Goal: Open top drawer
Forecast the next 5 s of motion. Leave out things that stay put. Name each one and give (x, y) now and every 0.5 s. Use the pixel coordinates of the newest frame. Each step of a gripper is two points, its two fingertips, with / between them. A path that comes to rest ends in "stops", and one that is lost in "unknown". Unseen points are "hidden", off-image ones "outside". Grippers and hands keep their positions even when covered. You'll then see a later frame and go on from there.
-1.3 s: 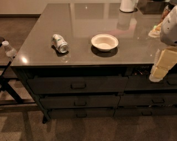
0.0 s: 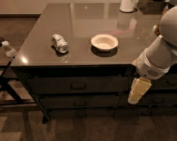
robot gripper: (132, 102)/(134, 63) (124, 107)/(127, 69) (116, 111)/(121, 75) (112, 113)/(115, 78) (108, 113)/(113, 80) (106, 111)/(112, 79) (105, 107)/(111, 77) (104, 105)/(111, 77) (103, 103)/(110, 75) (102, 100)/(109, 74) (101, 100)/(108, 74)

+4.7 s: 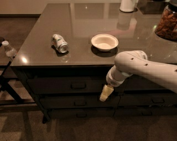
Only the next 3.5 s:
dark grey drawer with metal handle: (78, 83) (78, 83) (78, 84) (78, 88) (78, 88) (77, 90) (77, 97) (77, 102)
robot gripper: (102, 99)/(109, 74) (101, 100)/(107, 75) (101, 102)/(106, 77) (104, 106)/(111, 80) (104, 107)/(111, 80) (106, 112)/(113, 83) (110, 119)/(117, 89) (115, 125)/(121, 94)

